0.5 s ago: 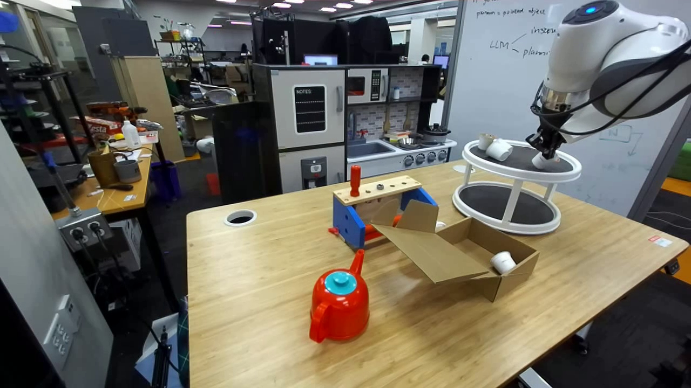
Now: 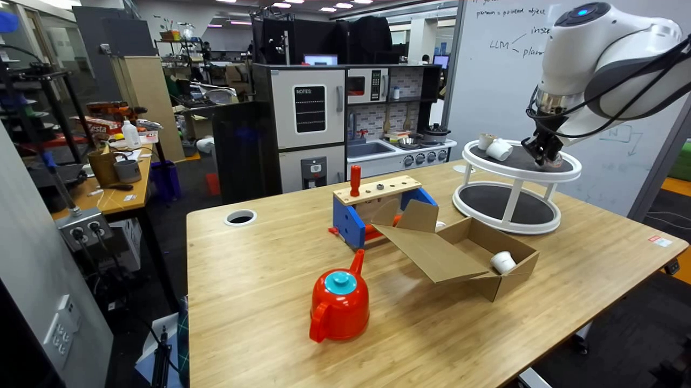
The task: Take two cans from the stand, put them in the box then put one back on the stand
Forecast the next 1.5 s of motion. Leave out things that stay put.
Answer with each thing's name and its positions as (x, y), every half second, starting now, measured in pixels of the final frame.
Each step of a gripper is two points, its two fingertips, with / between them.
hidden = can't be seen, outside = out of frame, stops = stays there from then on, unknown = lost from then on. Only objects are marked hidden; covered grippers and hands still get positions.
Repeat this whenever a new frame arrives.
gripper: (549, 159)/(539, 163) (553, 157)/(537, 164) (558, 151)/(526, 165) (549, 148)/(517, 161)

